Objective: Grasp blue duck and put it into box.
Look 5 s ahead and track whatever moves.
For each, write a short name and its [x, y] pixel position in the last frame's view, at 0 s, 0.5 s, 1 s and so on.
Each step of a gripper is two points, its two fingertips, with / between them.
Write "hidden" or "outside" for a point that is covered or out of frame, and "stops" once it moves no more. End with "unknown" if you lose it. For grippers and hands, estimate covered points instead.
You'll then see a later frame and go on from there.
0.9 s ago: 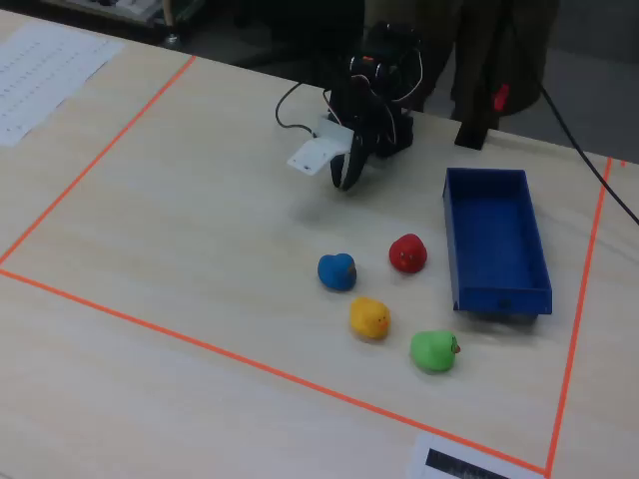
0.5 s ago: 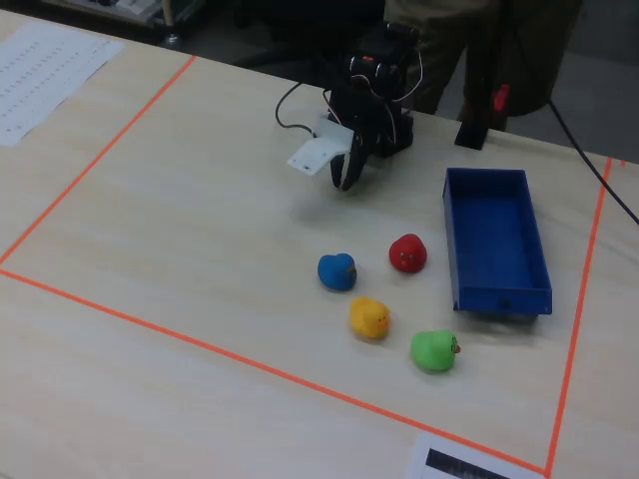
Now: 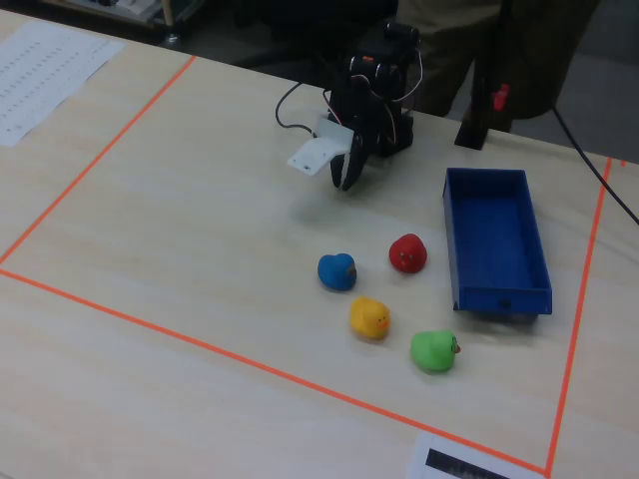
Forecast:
blue duck: [337, 271] [337, 271] [337, 271] [337, 271] [337, 271] [337, 271] [337, 271] [337, 271] [337, 271] [337, 271] [333, 255]
gripper: [340, 188]/[342, 189] [340, 188]/[342, 189] [340, 188]/[342, 189] [340, 188]/[342, 189] [328, 184]/[341, 194] [326, 191]/[355, 210] [345, 230]/[377, 251] [337, 249]/[367, 271] [335, 259]/[365, 281] [332, 264]/[356, 283] [333, 262]/[338, 266]

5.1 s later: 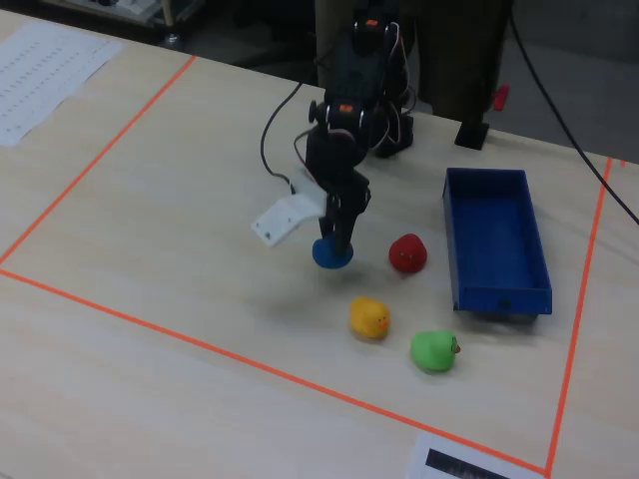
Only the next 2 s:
blue duck: [332, 250] [480, 207] hidden hidden [482, 211]
gripper: [332, 249]/[336, 252] [479, 208]/[486, 210] [494, 220]/[521, 228] [386, 191]/[393, 192] [328, 196]/[328, 196]

